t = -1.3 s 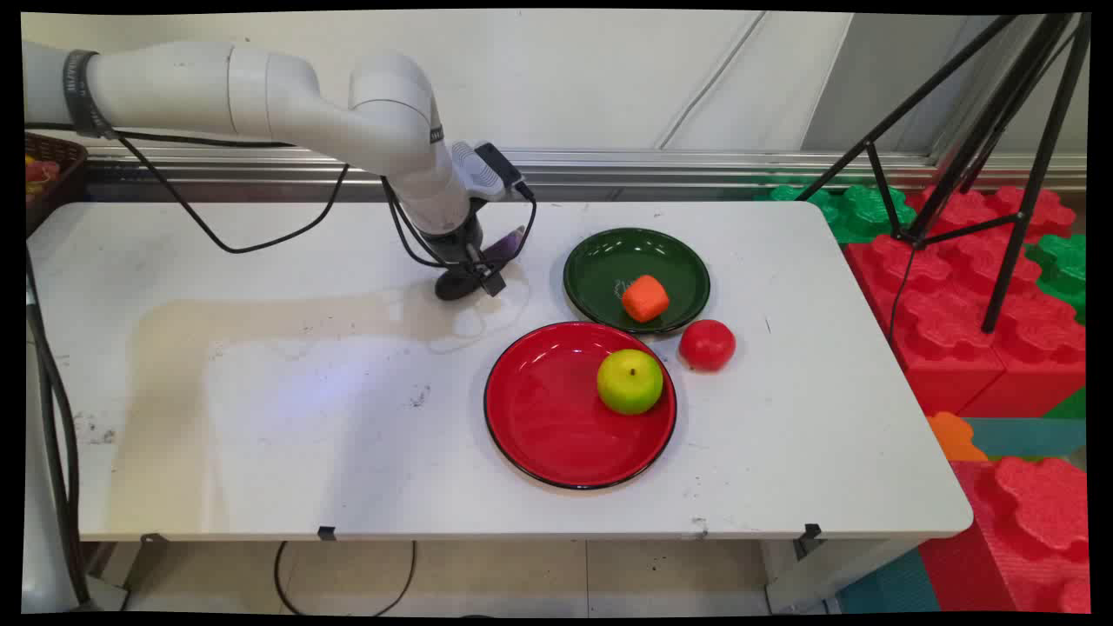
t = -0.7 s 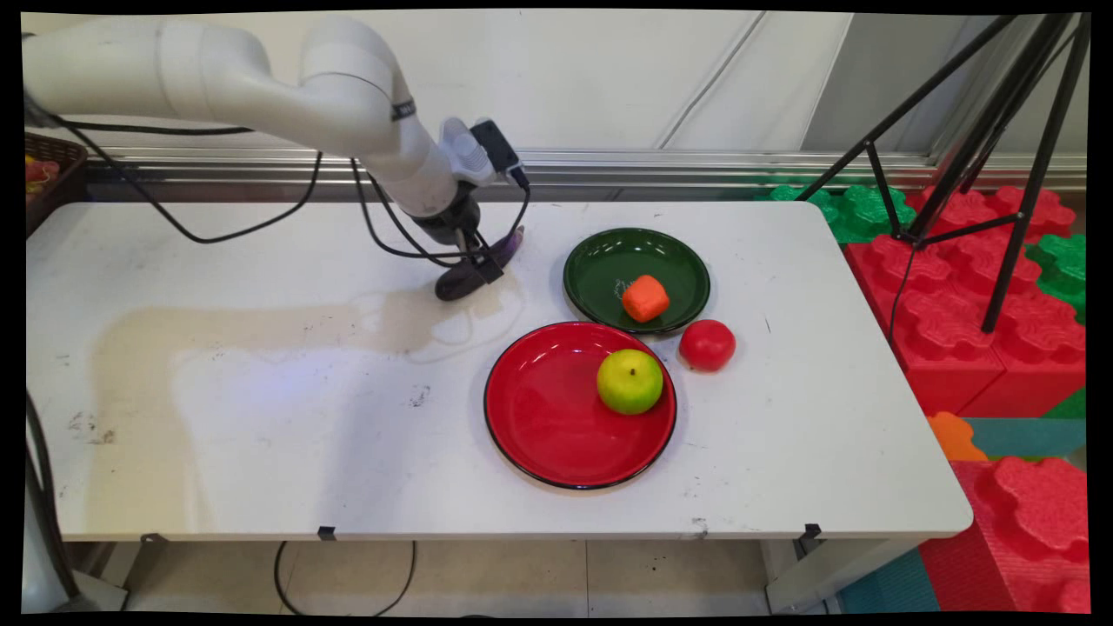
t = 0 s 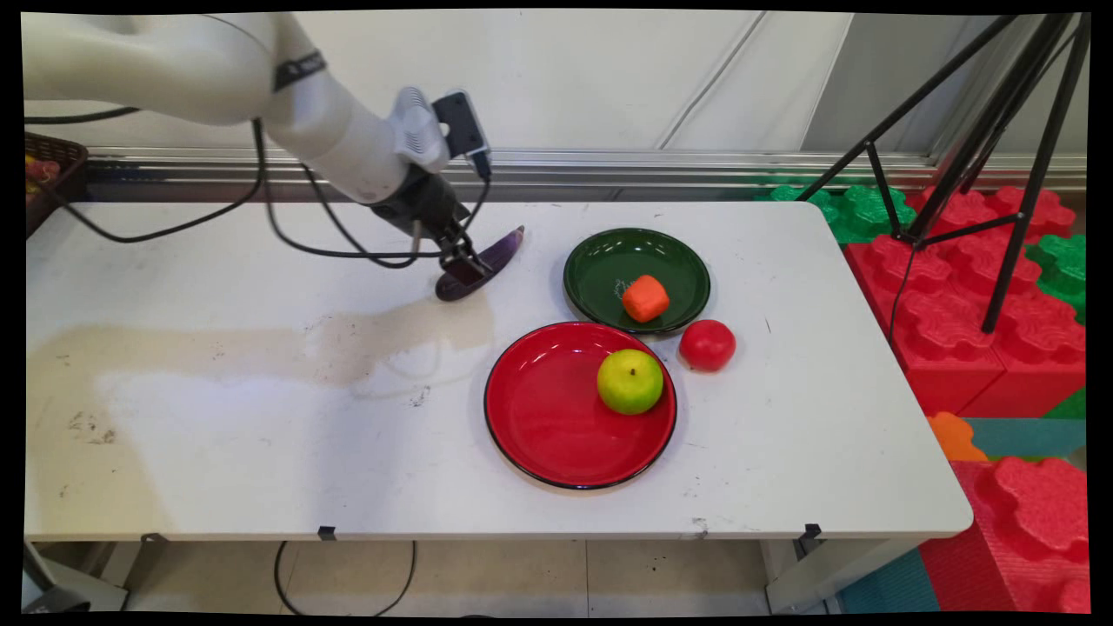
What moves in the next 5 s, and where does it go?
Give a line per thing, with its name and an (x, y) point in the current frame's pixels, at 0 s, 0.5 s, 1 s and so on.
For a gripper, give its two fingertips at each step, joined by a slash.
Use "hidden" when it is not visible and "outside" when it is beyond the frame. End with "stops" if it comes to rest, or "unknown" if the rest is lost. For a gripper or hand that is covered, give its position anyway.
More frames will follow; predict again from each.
orange cube: (645, 299) (645, 299) (645, 299) (645, 299) (645, 299) (645, 299) (645, 299) (645, 299) (645, 299) (640, 279) (628, 253)
black robot gripper: (475, 280)/(464, 216) (449, 295)/(448, 224) (463, 287)/(459, 214) (528, 280)/(508, 214) (581, 277)/(554, 218) (622, 289)/(594, 237) (647, 306)/(621, 258) (665, 317)/(636, 272) (663, 317)/(637, 281) (654, 295)/(631, 265) (640, 267)/(620, 240)

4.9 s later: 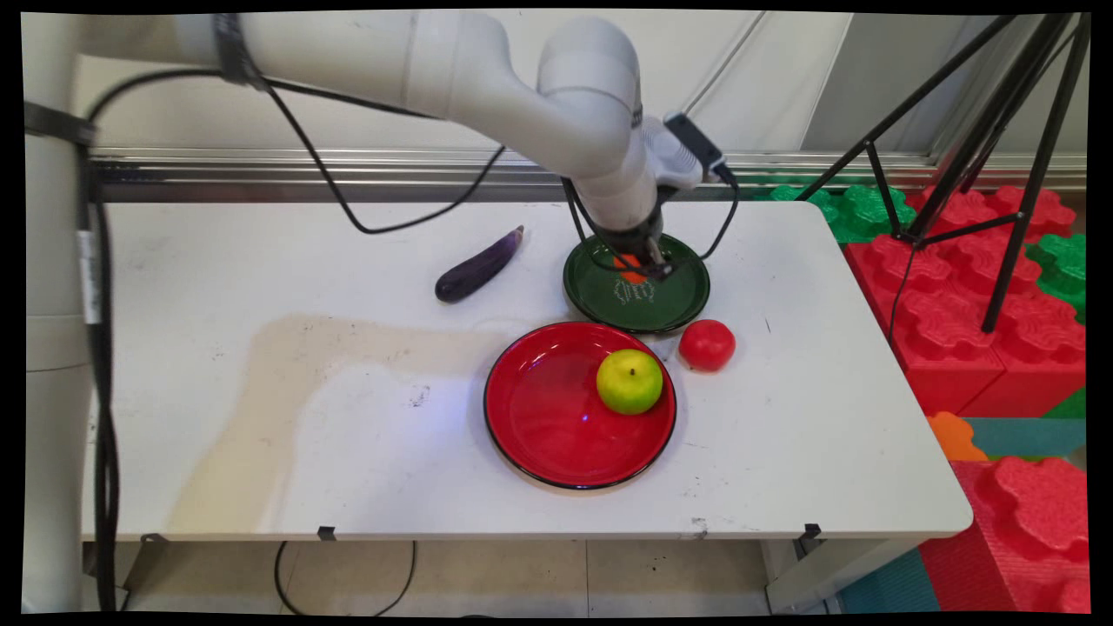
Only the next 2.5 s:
orange cube: (635, 263) (609, 225) (564, 263) (536, 308) (540, 350) (541, 369)
black robot gripper: (647, 277)/(626, 250) (619, 242)/(602, 213) (574, 284)/(562, 248) (543, 330)/(536, 291) (544, 371)/(540, 333) (544, 388)/(541, 351)

